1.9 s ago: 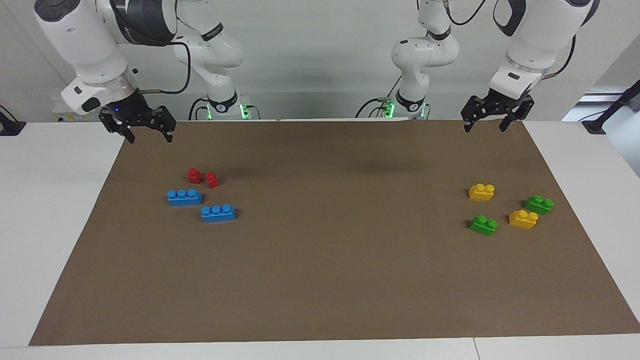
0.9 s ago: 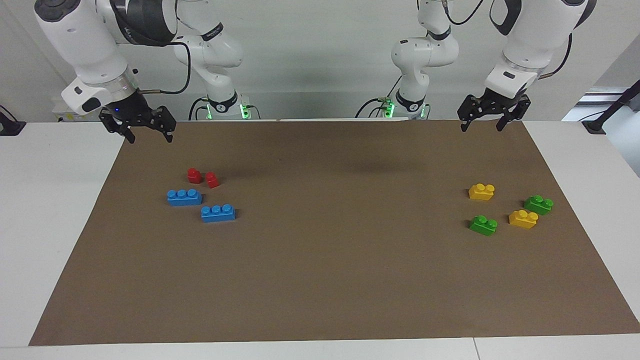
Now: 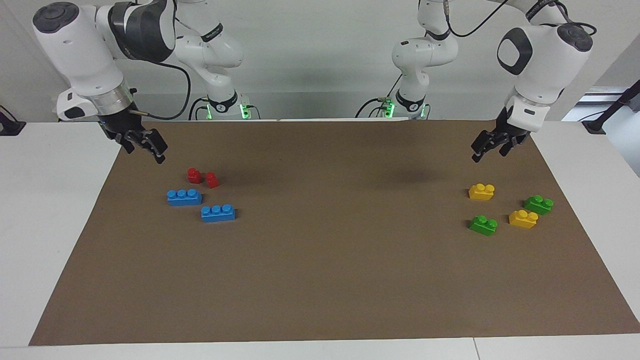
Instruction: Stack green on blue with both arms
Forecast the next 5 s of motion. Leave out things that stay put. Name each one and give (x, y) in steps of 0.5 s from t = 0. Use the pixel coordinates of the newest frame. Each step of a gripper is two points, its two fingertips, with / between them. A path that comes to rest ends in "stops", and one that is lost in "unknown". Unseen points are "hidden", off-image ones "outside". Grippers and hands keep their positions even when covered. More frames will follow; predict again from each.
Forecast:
green brick: (483, 225) (483, 225) (483, 225) (483, 225) (483, 225) (483, 225) (483, 225) (483, 227) (483, 227) (479, 223) (460, 204)
robot's left gripper: (477, 159)/(502, 153) (478, 191)/(496, 179) (487, 214)/(495, 195) (493, 234)/(497, 212) (495, 240)/(496, 217) (493, 242)/(493, 219) (492, 242)/(492, 219) (490, 238)/(490, 227) (490, 238)/(490, 230) (485, 228)/(485, 220) (464, 209)/(464, 200)
robot's right gripper: (132, 151)/(161, 160) (159, 167)/(165, 190) (175, 185)/(177, 210) (188, 191)/(190, 217) (194, 199)/(193, 225) (199, 201)/(198, 226) (202, 200)/(201, 225) (206, 202)/(205, 227) (210, 204)/(208, 227) (211, 211)/(211, 223) (211, 211)/(211, 220)

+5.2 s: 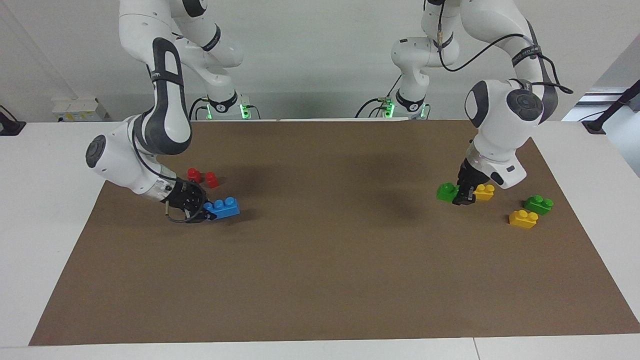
long blue brick: (222, 208) (268, 199) (311, 192) (330, 190) stops
green brick: (449, 192) (430, 181) (409, 172) (375, 167) (354, 167) (347, 169) (341, 174) (337, 179) (334, 182) stops
robot's left gripper: (454, 198)/(454, 189) (430, 184)/(430, 175) (407, 177)/(404, 168) (377, 174)/(373, 166) (362, 175)/(359, 168) (354, 178)/(351, 171) (348, 185)/(345, 178) (345, 189)/(342, 182) (342, 189)/(340, 182) (342, 193)/(340, 186) (345, 196)/(342, 185)
robot's right gripper: (223, 206)/(224, 215) (280, 195)/(281, 204) (318, 190)/(318, 198) (327, 188)/(327, 195) (323, 191)/(323, 199) stops

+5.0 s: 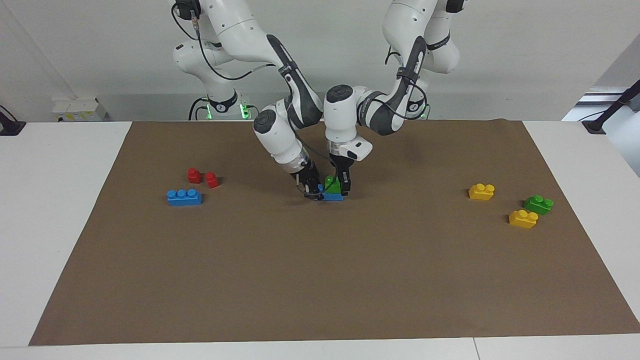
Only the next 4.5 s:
robot's left gripper: (346, 196)/(343, 184) (356, 195)/(351, 177) (377, 196)/(372, 177) (399, 202)/(395, 182) (422, 201)/(419, 178) (449, 197)/(451, 173) (465, 183)/(477, 163) (480, 156)/(506, 146) (482, 136)/(514, 133) (478, 133)/(509, 131)
robot's right gripper: (321, 191)/(321, 200) (321, 187)/(319, 204) (298, 192)/(295, 213) (269, 185)/(273, 206) (222, 173)/(239, 188) (169, 158)/(199, 164) (147, 143)/(182, 143) (140, 142)/(176, 142) stops

